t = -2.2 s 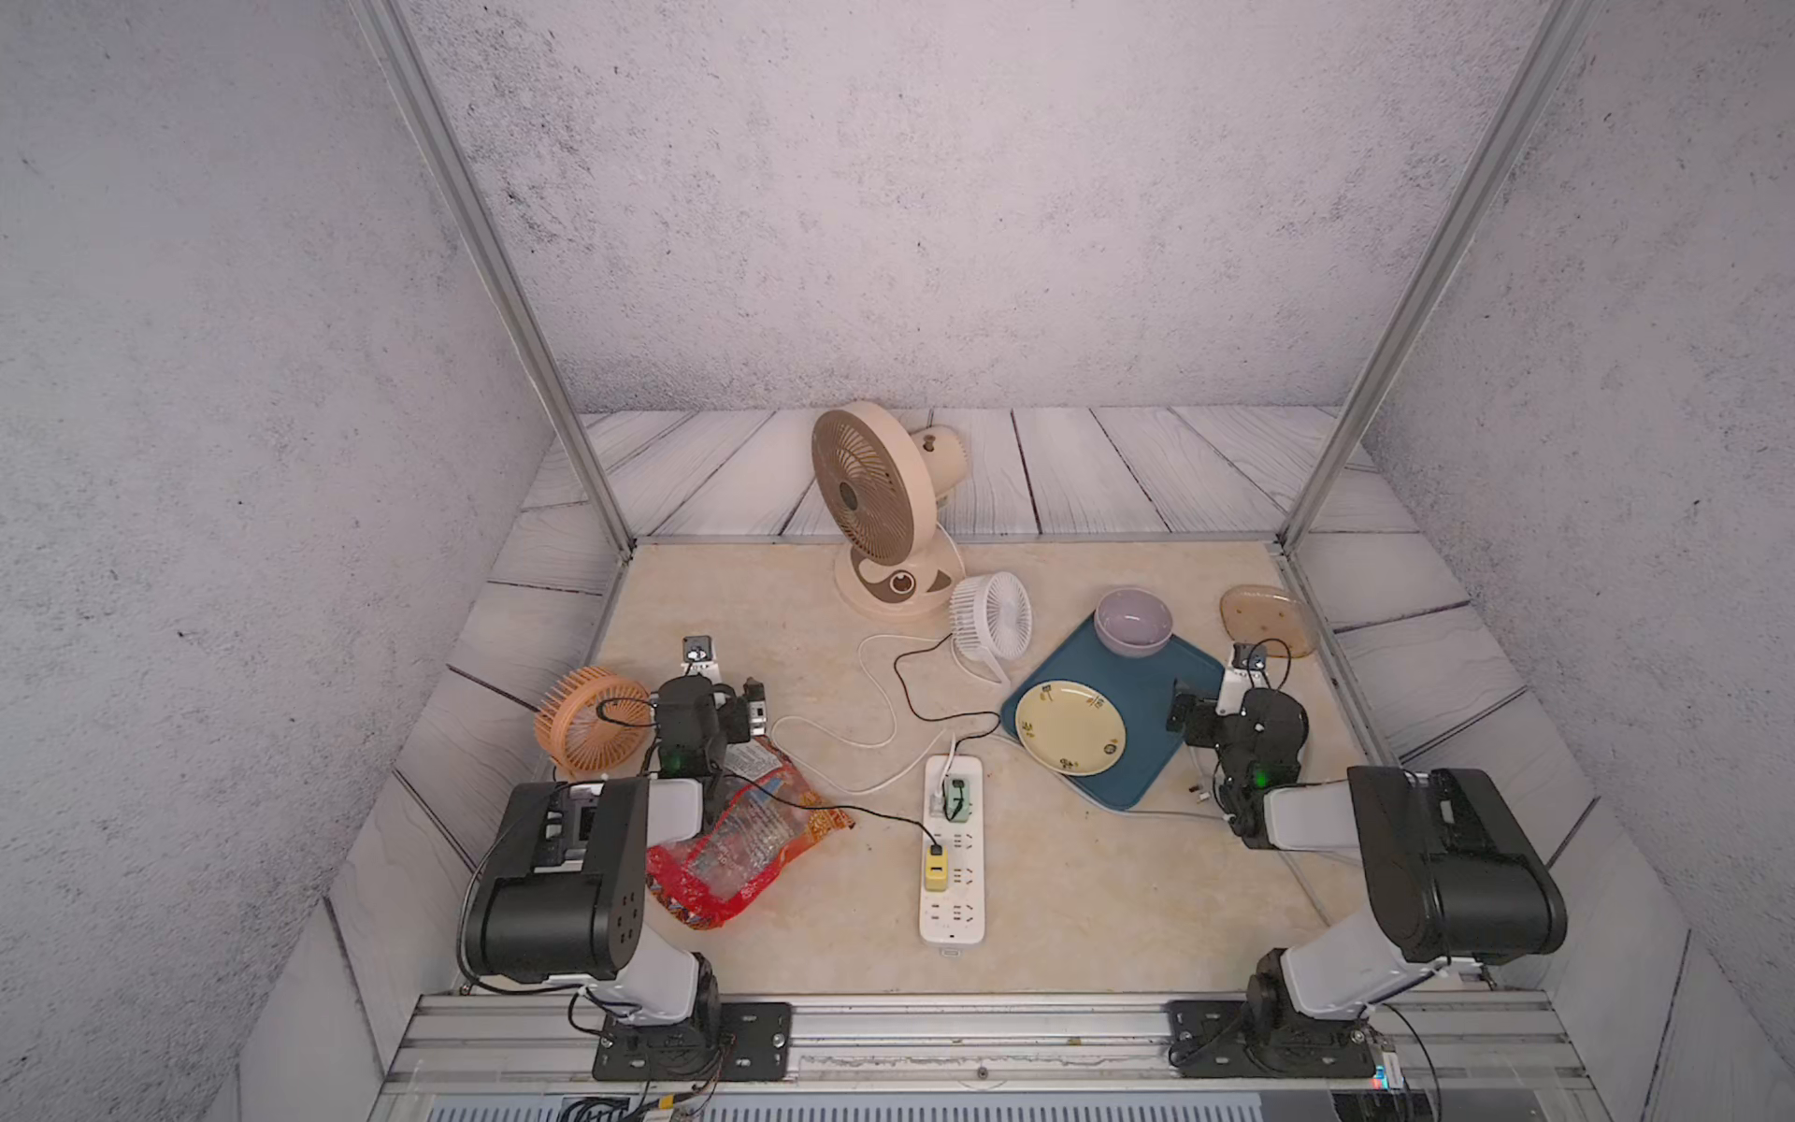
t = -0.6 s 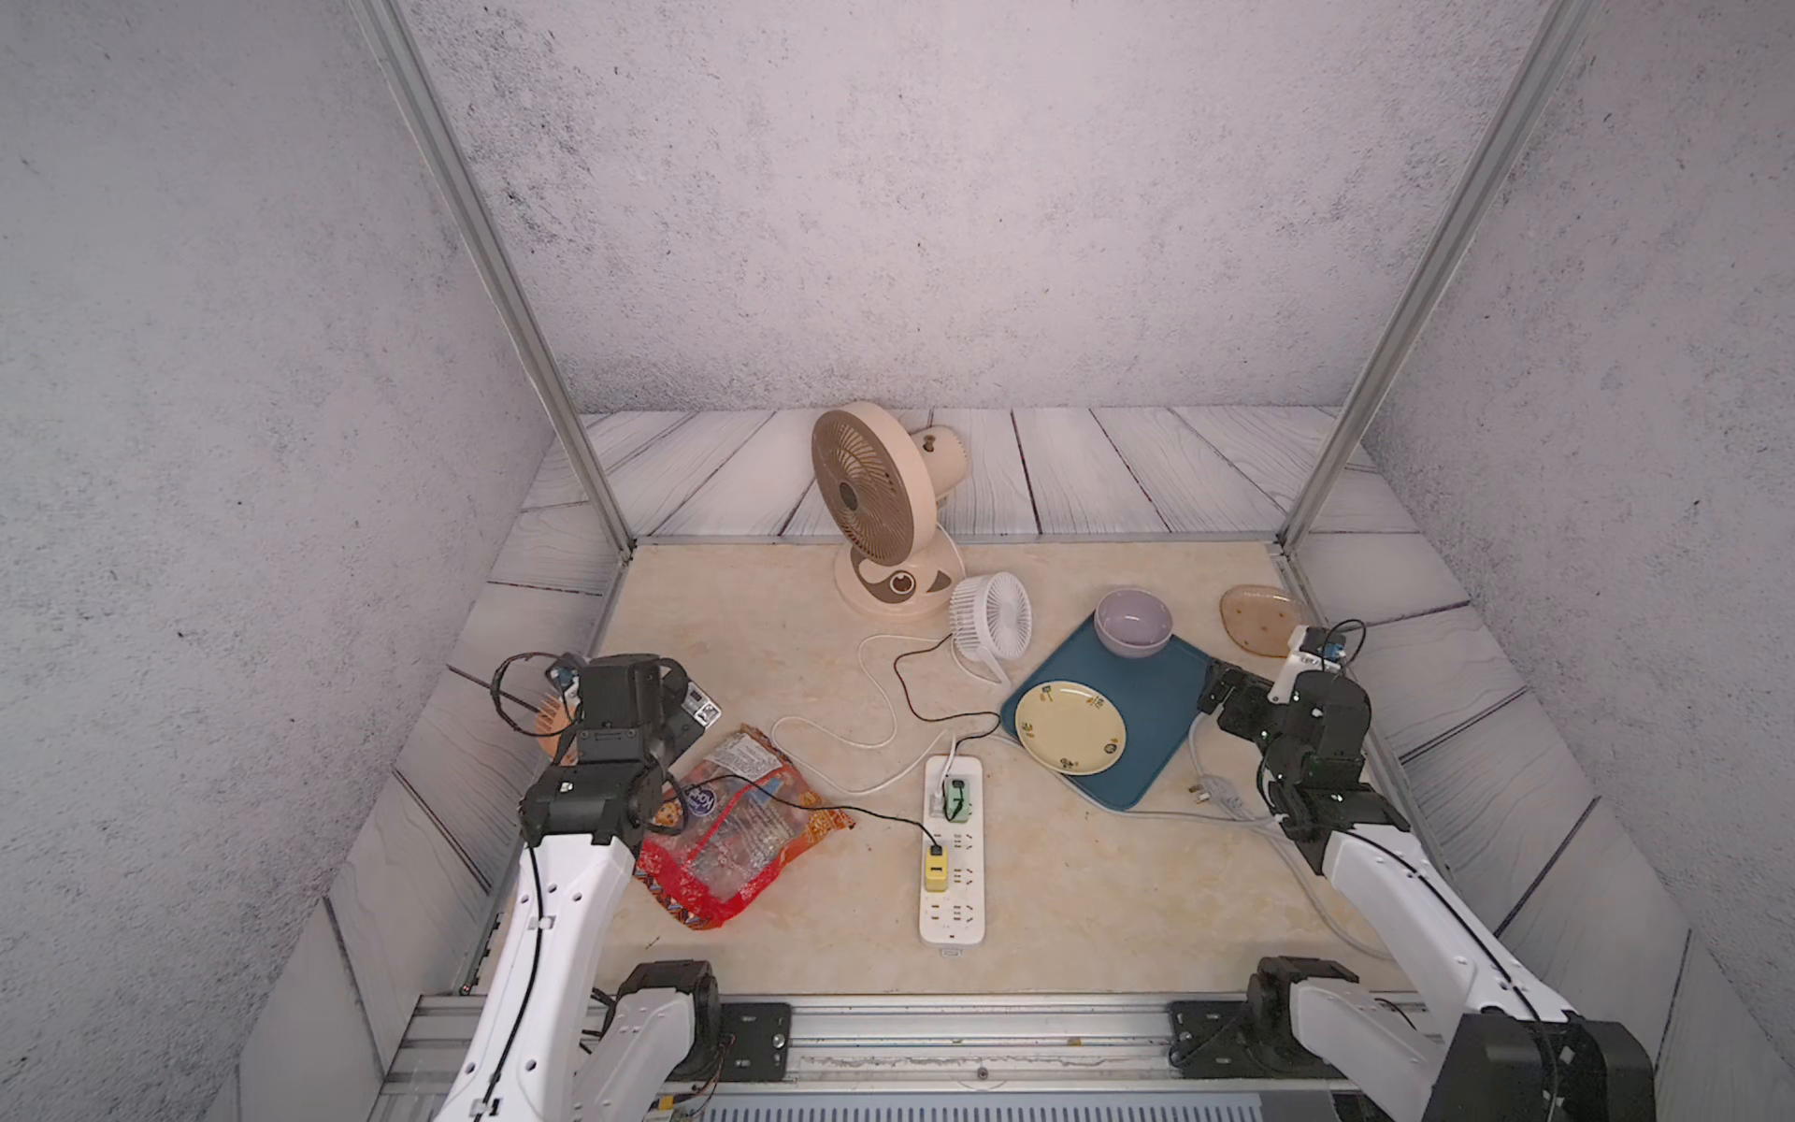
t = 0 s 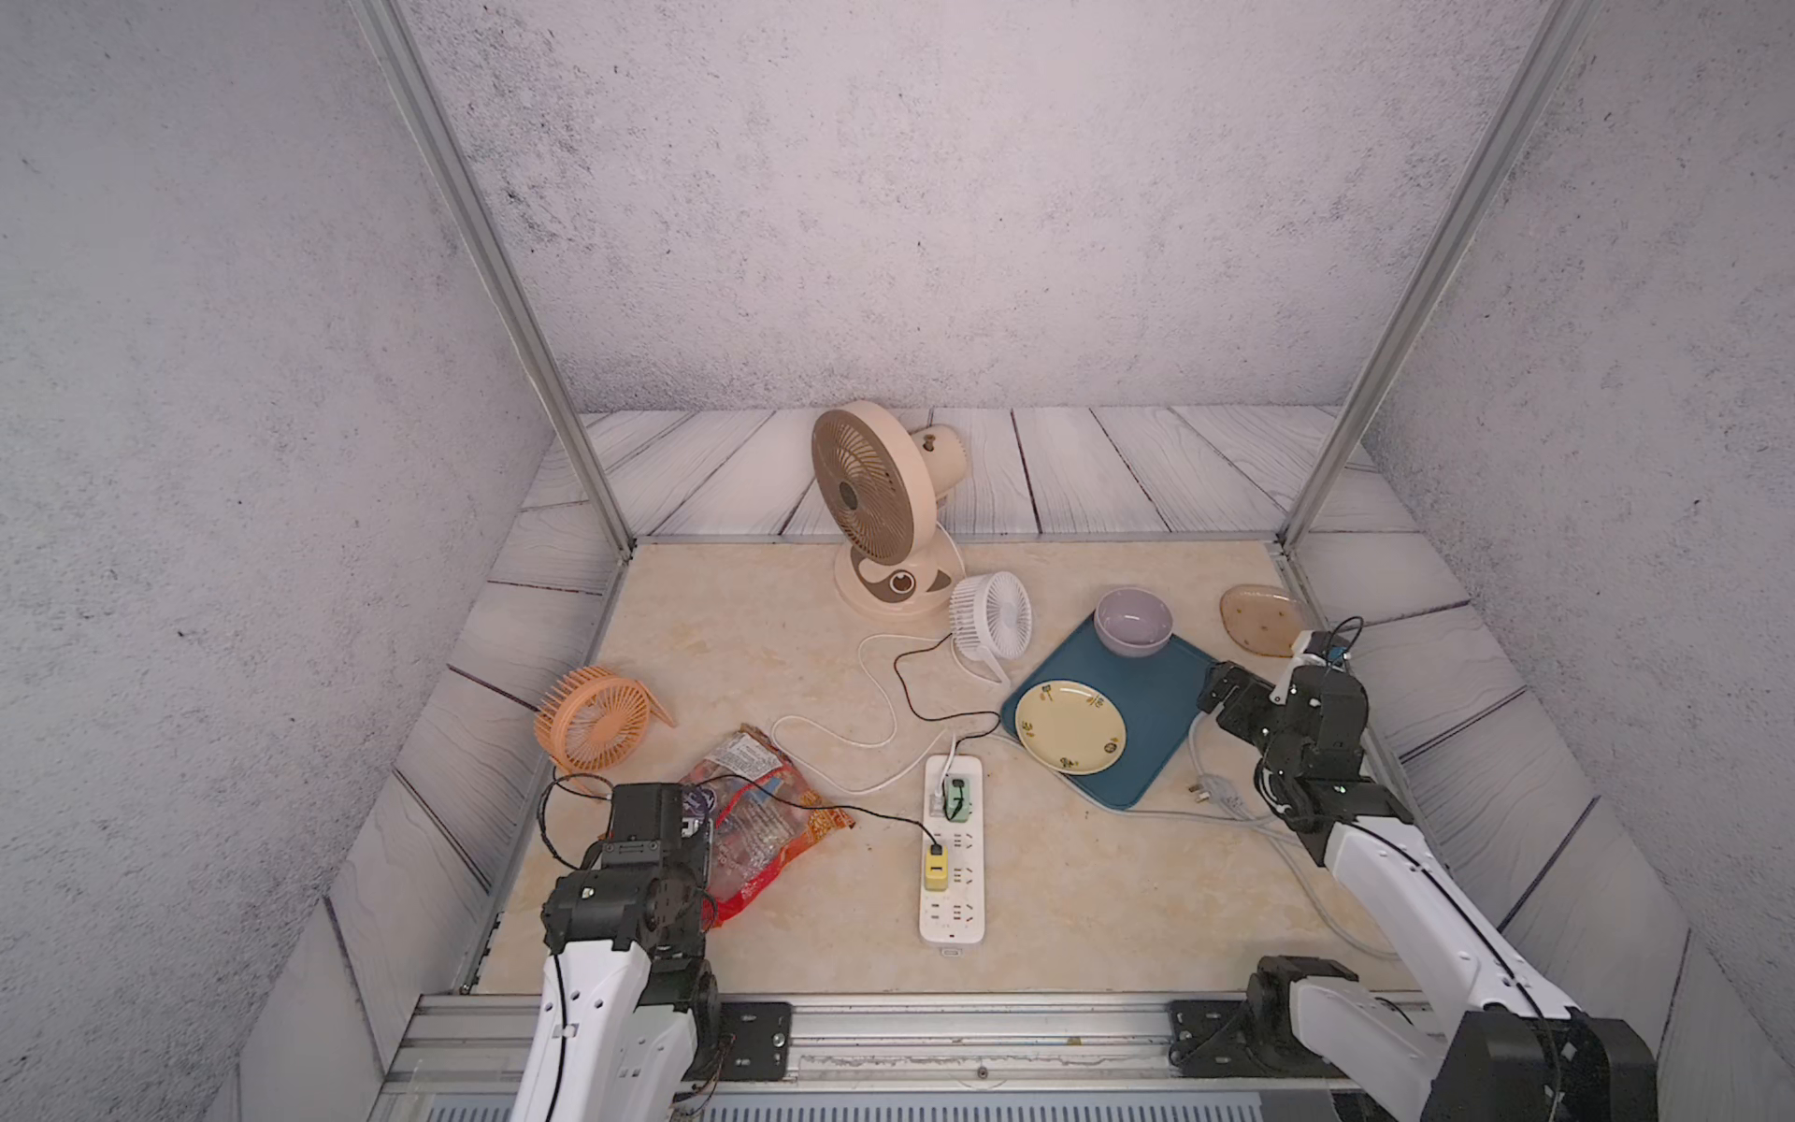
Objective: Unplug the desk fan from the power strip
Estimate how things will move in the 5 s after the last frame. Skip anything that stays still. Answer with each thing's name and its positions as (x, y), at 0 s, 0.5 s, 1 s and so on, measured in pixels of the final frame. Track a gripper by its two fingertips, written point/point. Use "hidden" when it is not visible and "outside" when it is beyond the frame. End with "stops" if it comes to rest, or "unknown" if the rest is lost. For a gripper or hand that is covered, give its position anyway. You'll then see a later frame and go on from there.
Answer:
red snack bag: (738, 827) (738, 827) (718, 836) (698, 846) (659, 852) (591, 806) (691, 616) (756, 573) (775, 573) (761, 590) (751, 596)
robot's left gripper: (689, 930)/(696, 844) (722, 941)/(719, 858) (722, 893)/(720, 872) (665, 879)/(665, 876) (593, 839)/(593, 835) (561, 708)/(565, 705) (678, 557)/(681, 556) (747, 527)/(749, 525) (745, 520)/(750, 515) (705, 549)/(752, 512) (639, 480)/(699, 442)
robot's right gripper: (1214, 667)/(1278, 702) (1215, 666)/(1278, 702) (1212, 668)/(1275, 704) (1211, 658)/(1273, 694) (1216, 652)/(1278, 691) (1220, 643)/(1281, 683) (1216, 624)/(1275, 665) (1219, 612)/(1279, 652) (1221, 608)/(1282, 647) (1215, 596)/(1276, 633) (1206, 601)/(1266, 637)

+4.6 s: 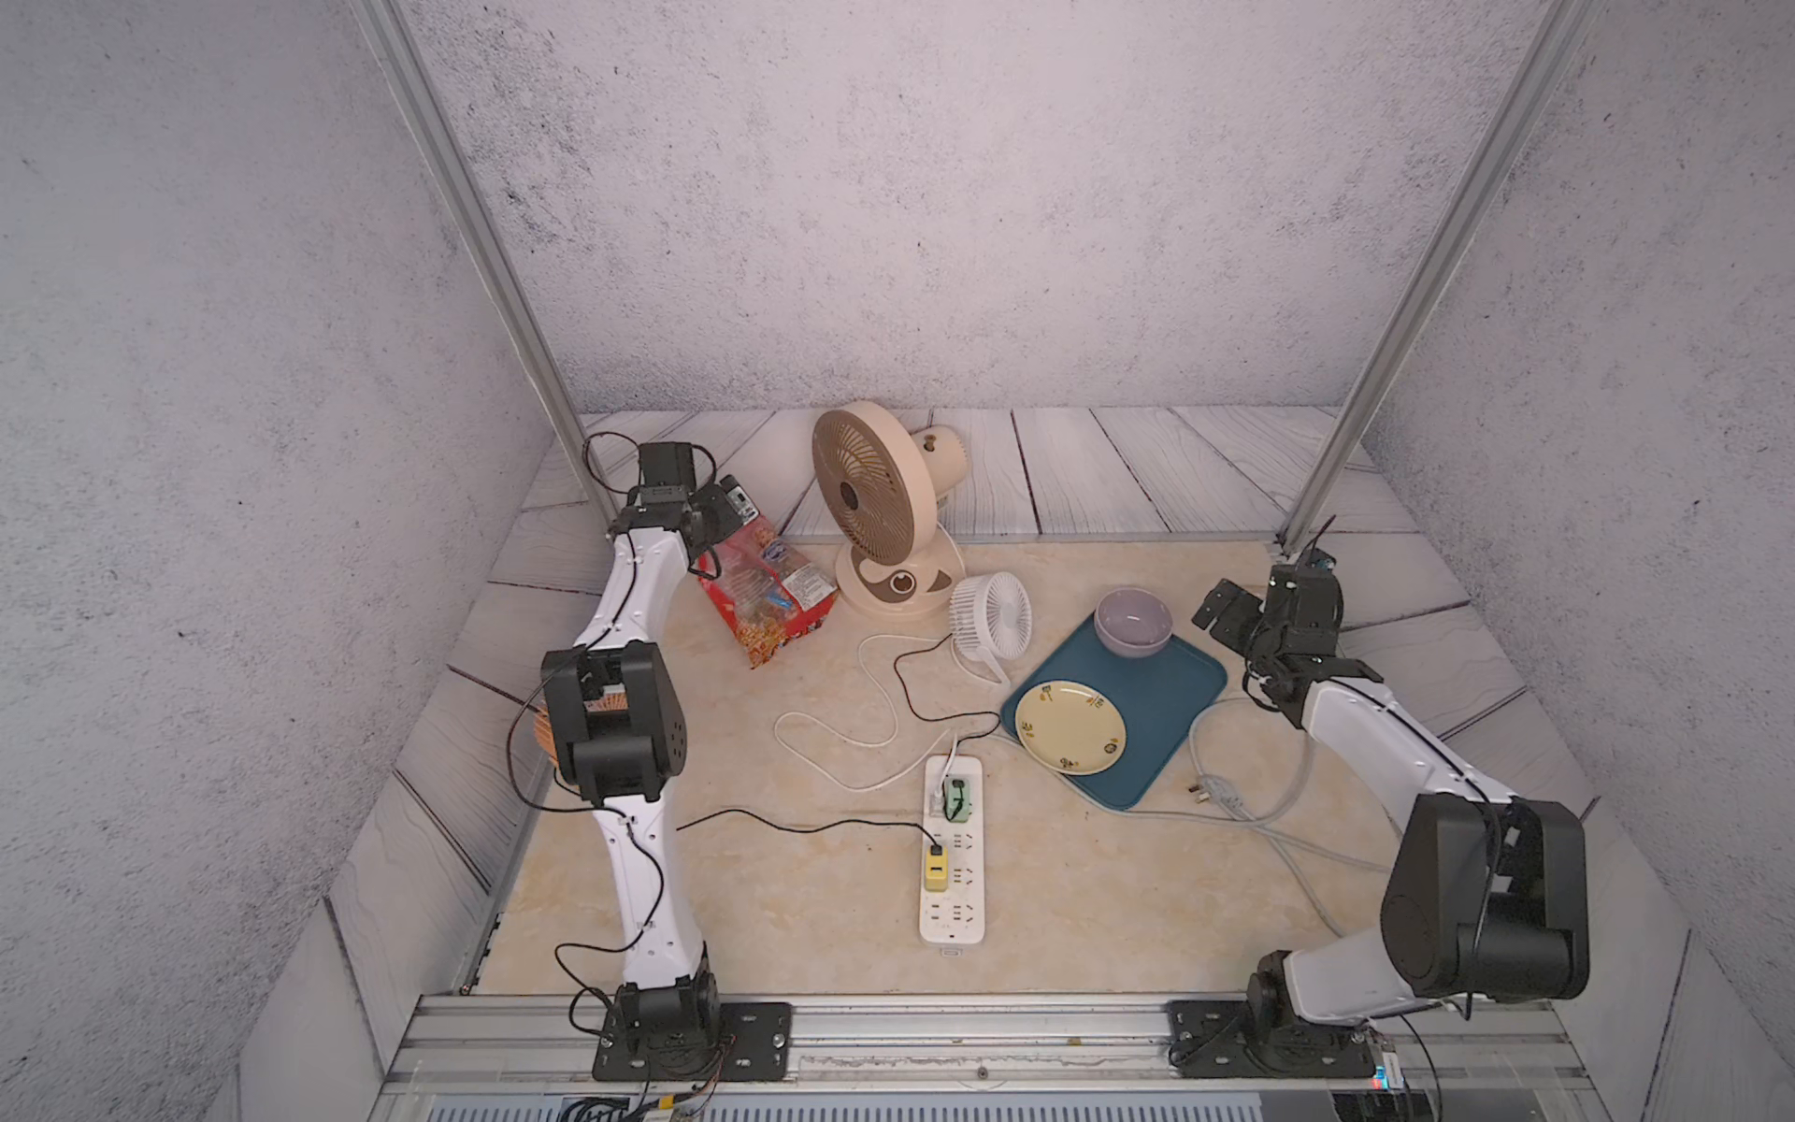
teal tray: (1113, 704) (1113, 704) (1113, 704) (1113, 704) (1113, 704) (1113, 704) (1113, 704) (1113, 704) (1117, 698) (1127, 683) (1141, 668)
yellow plate: (1069, 726) (1069, 726) (1069, 726) (1069, 726) (1069, 726) (1069, 726) (1070, 726) (1073, 726) (1080, 718) (1093, 702) (1108, 684)
purple bowl: (1133, 623) (1133, 623) (1133, 623) (1133, 623) (1133, 623) (1133, 623) (1133, 623) (1133, 623) (1136, 618) (1146, 605) (1156, 592)
robot's left gripper: (698, 536)/(747, 500) (637, 494)/(697, 456) (657, 592)/(720, 545) (638, 821)/(686, 751) (673, 911)/(709, 834) (690, 916)/(722, 843) (690, 907)/(721, 836) (692, 900)/(722, 830) stops
robot's right gripper: (1212, 596)/(1273, 633) (1203, 603)/(1263, 639) (1186, 604)/(1245, 638) (1141, 634)/(1199, 669) (1125, 712)/(1188, 744) (1070, 753)/(1137, 756) (1050, 768)/(1117, 763) (1040, 769)/(1105, 755) (1053, 762)/(1116, 741) (1072, 746)/(1136, 727) (1086, 730)/(1151, 715)

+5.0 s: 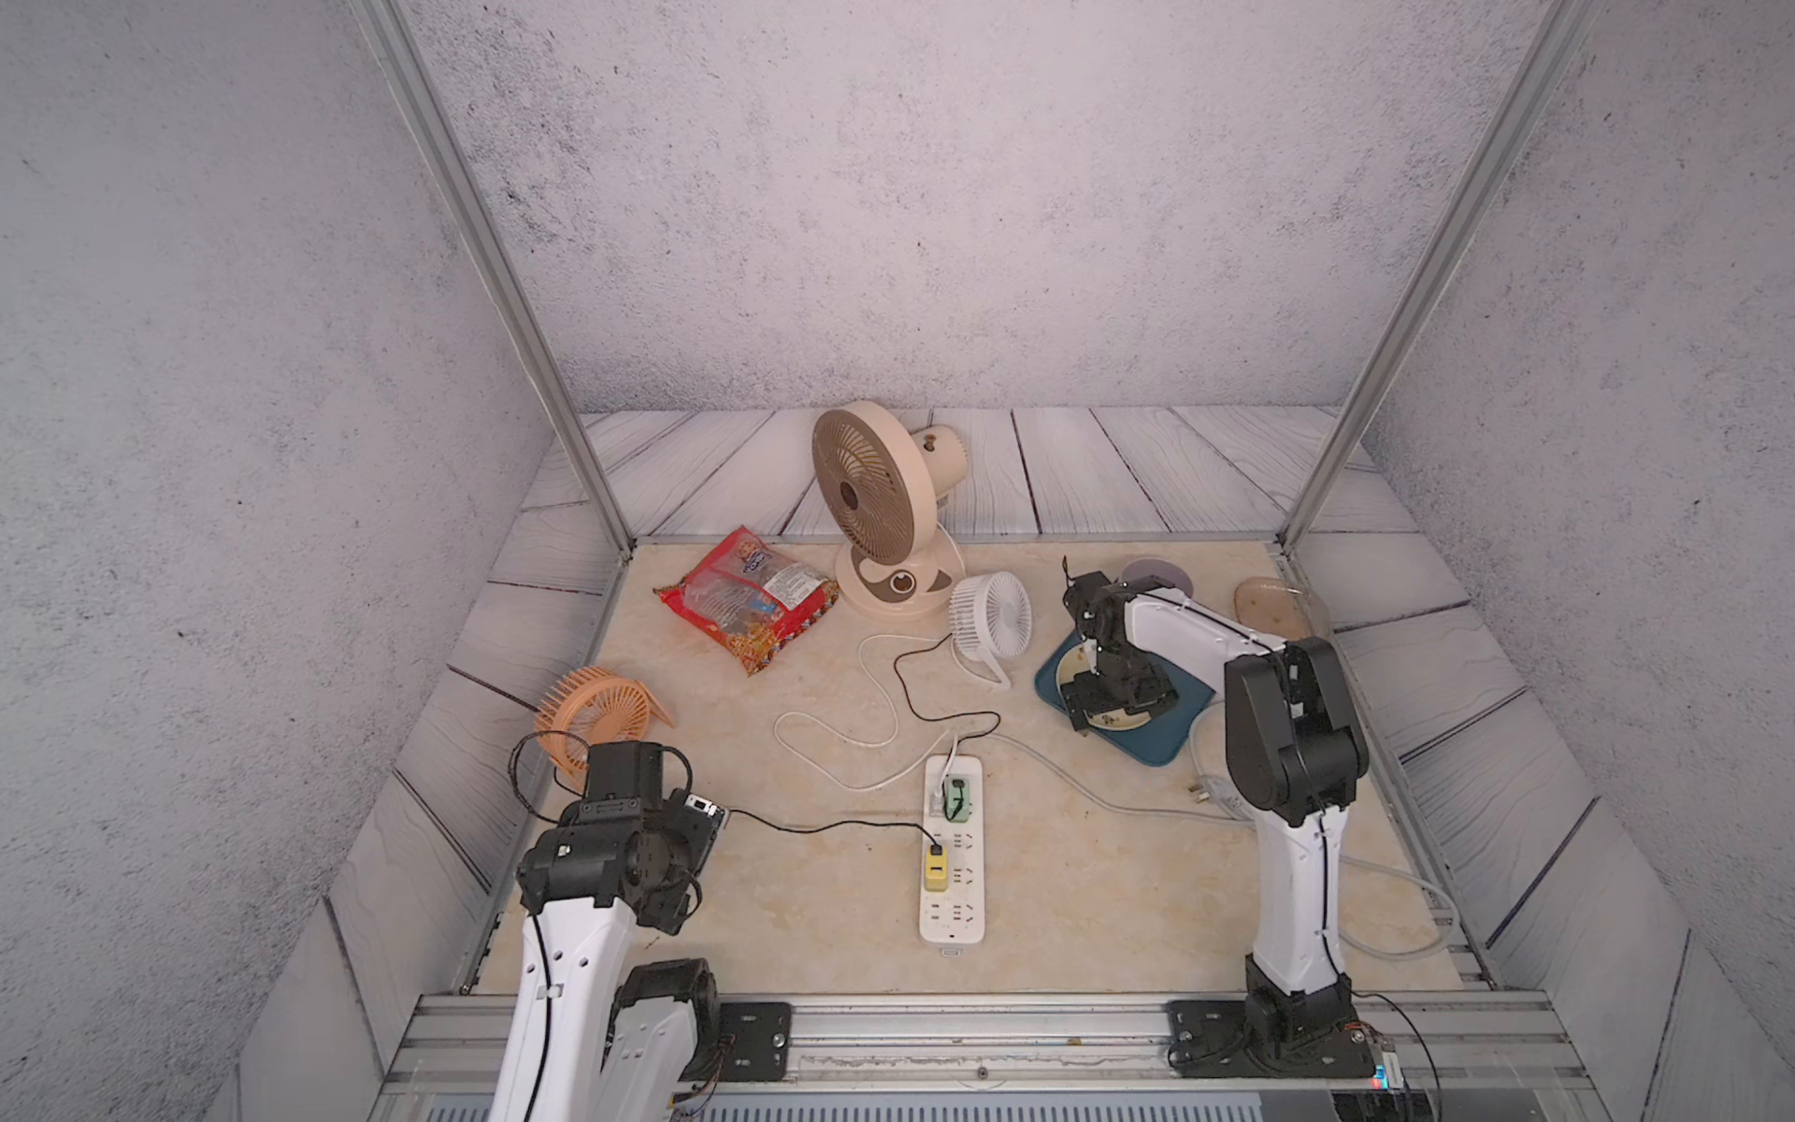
robot's left gripper: (685, 894)/(716, 823) (683, 897)/(716, 827) (685, 896)/(717, 825) (690, 896)/(722, 826) (722, 903)/(749, 841) (747, 914)/(776, 861) (806, 900)/(836, 865) (835, 870)/(874, 849) (864, 847)/(937, 848) (902, 845)/(960, 853) (907, 850)/(956, 855)
robot's right gripper: (1086, 730)/(1151, 715) (1079, 722)/(1145, 710) (1047, 736)/(1113, 725) (1029, 785)/(1094, 772) (1014, 819)/(1072, 789) (997, 813)/(1049, 780) (986, 806)/(1039, 786) (988, 806)/(1051, 800) (1005, 823)/(1068, 837) (995, 817)/(1047, 847) (982, 842)/(1028, 872)

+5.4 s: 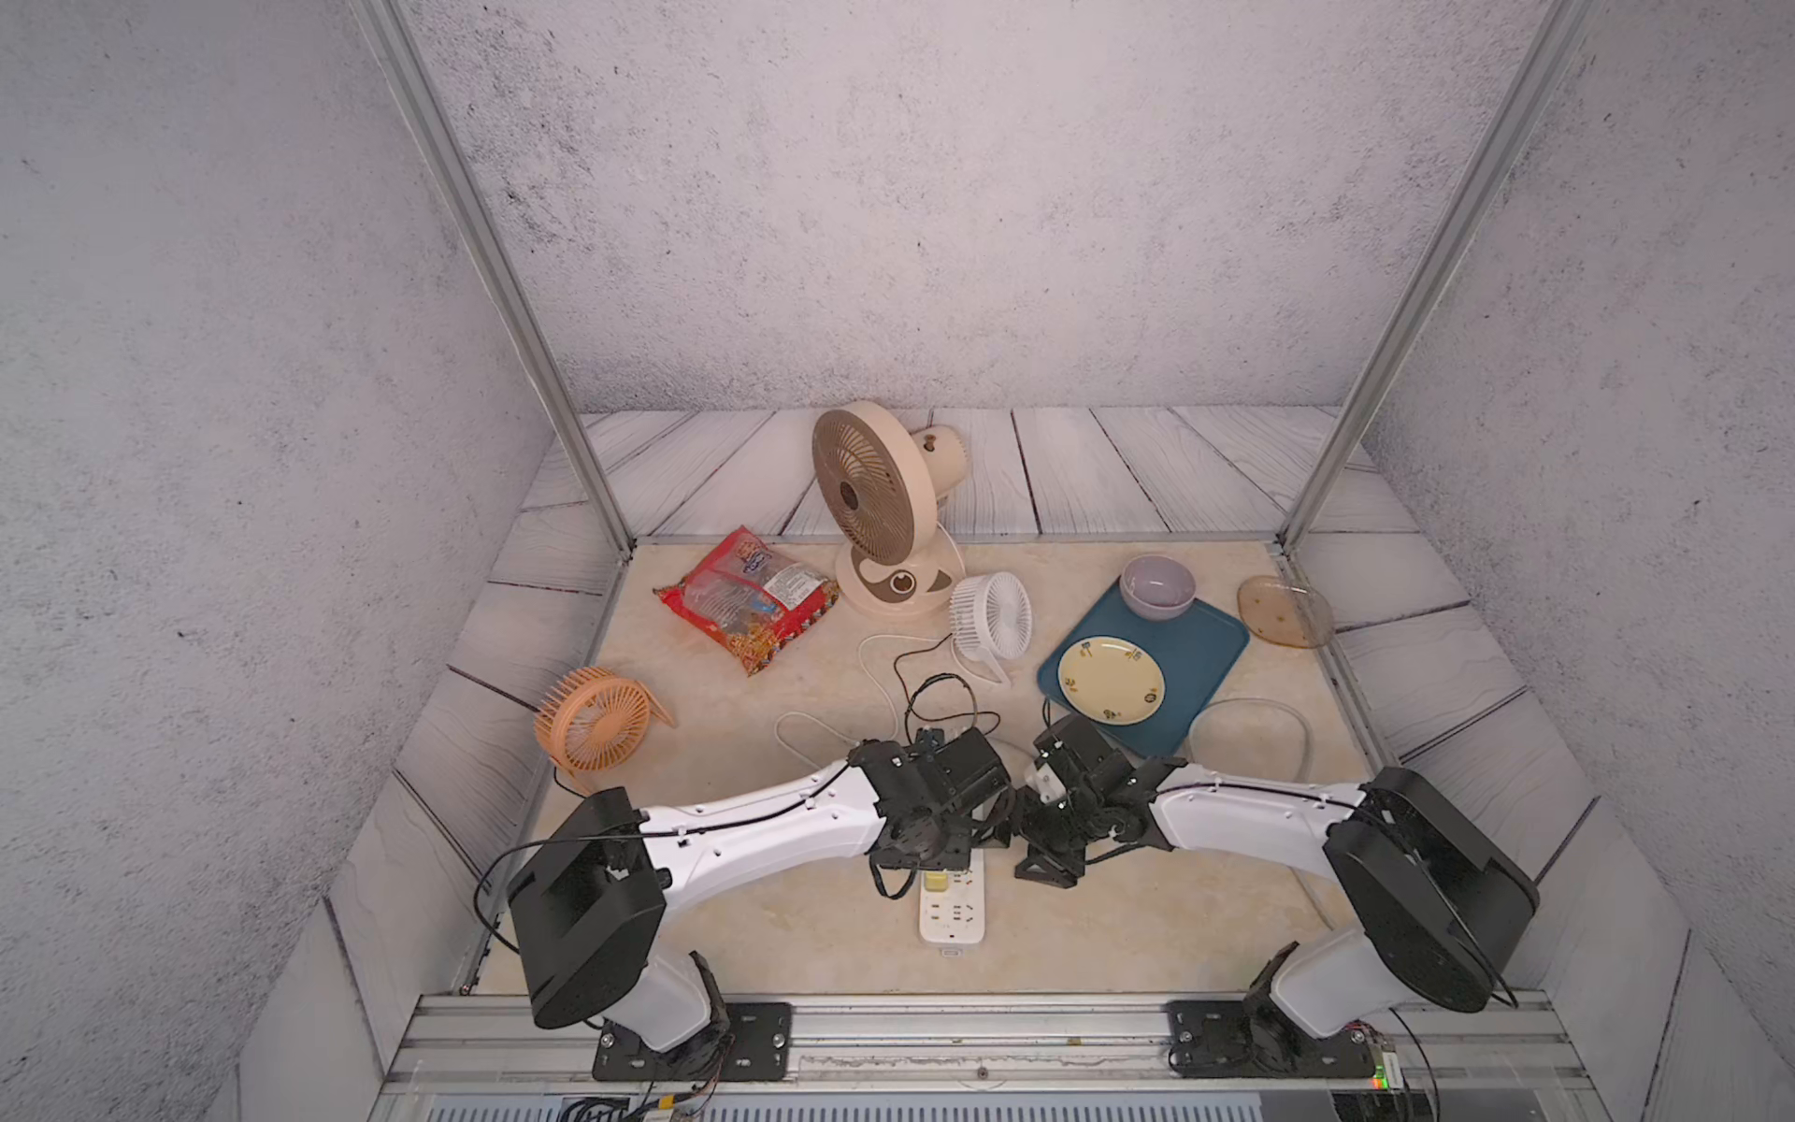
yellow plug adapter: (934, 870) (934, 870) (933, 872) (928, 872) (926, 872) (924, 872) (923, 872) hidden hidden hidden (743, 811)
robot's left gripper: (914, 847)/(955, 850) (921, 856)/(950, 858) (923, 856)/(947, 857) (922, 858)/(946, 861) (917, 858)/(941, 861) (915, 858)/(939, 861) (914, 860)/(938, 863) (917, 854)/(942, 856) (929, 823)/(954, 824) (767, 807)/(791, 797) (726, 810)/(743, 792)
robot's right gripper: (973, 844)/(1014, 873) (964, 855)/(1000, 879) (957, 860)/(988, 881) (953, 866)/(978, 882) (950, 867)/(975, 883) (947, 869)/(972, 885) (945, 871)/(971, 887) (945, 872)/(972, 889) (941, 870)/(973, 889) (980, 862)/(1031, 885) (1034, 840)/(1089, 863)

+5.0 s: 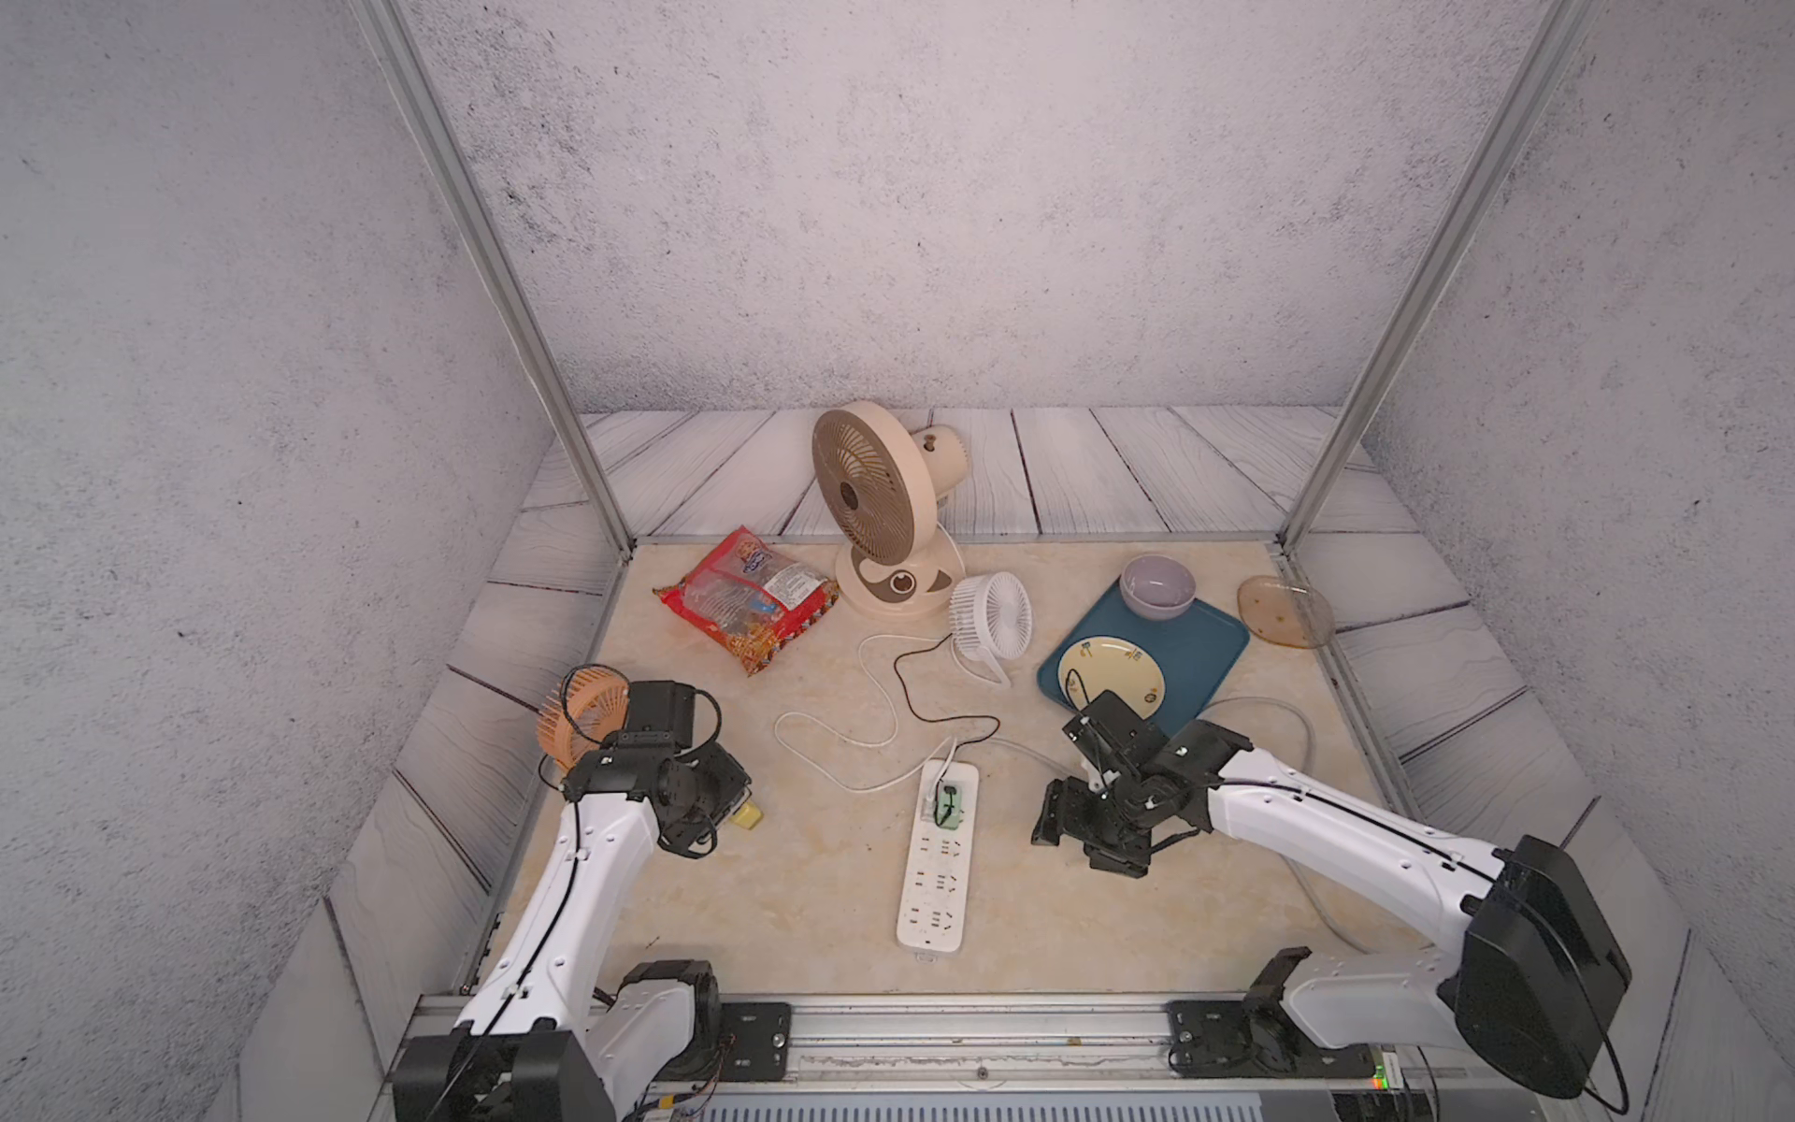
yellow plug adapter: (743, 811) (725, 821) (722, 843) (724, 853) (724, 853) hidden hidden hidden hidden hidden hidden
robot's left gripper: (726, 810)/(743, 792) (709, 828)/(730, 799) (675, 821)/(722, 759) (677, 827)/(725, 768) (799, 832)/(844, 802) (830, 836)/(872, 809) (821, 866)/(863, 829) (816, 870)/(856, 831) (825, 869)/(866, 830) (850, 866)/(893, 830) (866, 887)/(903, 856)
robot's right gripper: (1034, 840)/(1089, 863) (1042, 836)/(1098, 858) (1038, 820)/(1095, 834) (1010, 797)/(1069, 801) (991, 807)/(1024, 764) (986, 835)/(988, 780) (969, 838)/(964, 788) (952, 828)/(947, 785) (943, 824)/(940, 792) (929, 831)/(927, 800) (927, 832)/(924, 801)

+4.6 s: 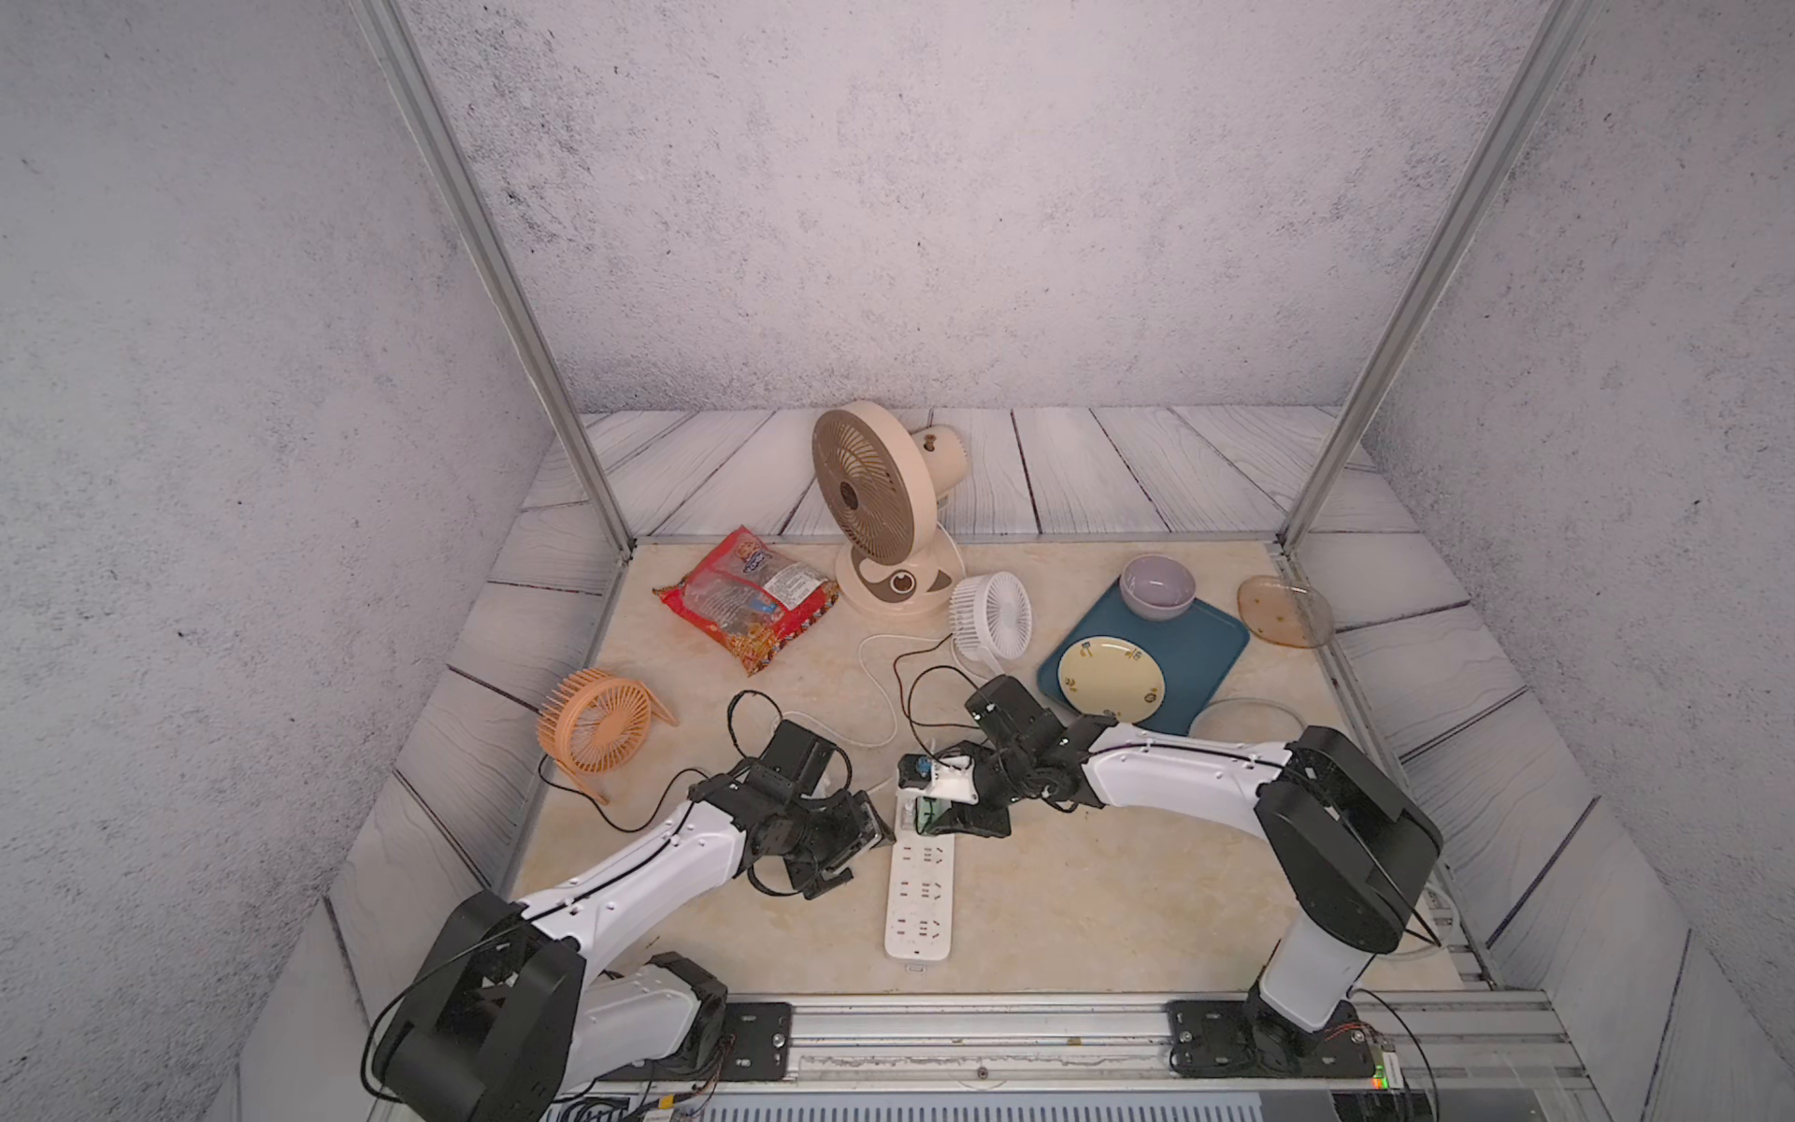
white power strip: (923, 861) (920, 864) (918, 866) (924, 865) (939, 864) (949, 864) (956, 866) (961, 867) stops
green plug adapter: (928, 811) (928, 811) (926, 813) (928, 811) (940, 811) (947, 811) (953, 814) (959, 817) (964, 818) stops
robot's left gripper: (853, 873)/(894, 839) (871, 884)/(906, 855) (887, 884)/(921, 860) (893, 885)/(922, 867) (908, 888)/(934, 871) (915, 890)/(942, 872) (920, 891)/(946, 873) (925, 894)/(951, 876) stops
robot's right gripper: (928, 831)/(926, 800) (926, 832)/(924, 801) (924, 833)/(922, 802) (925, 831)/(924, 800) (935, 830)/(934, 799) (943, 831)/(942, 799) (950, 832)/(949, 800) (956, 834)/(956, 802) (962, 835)/(963, 803) stops

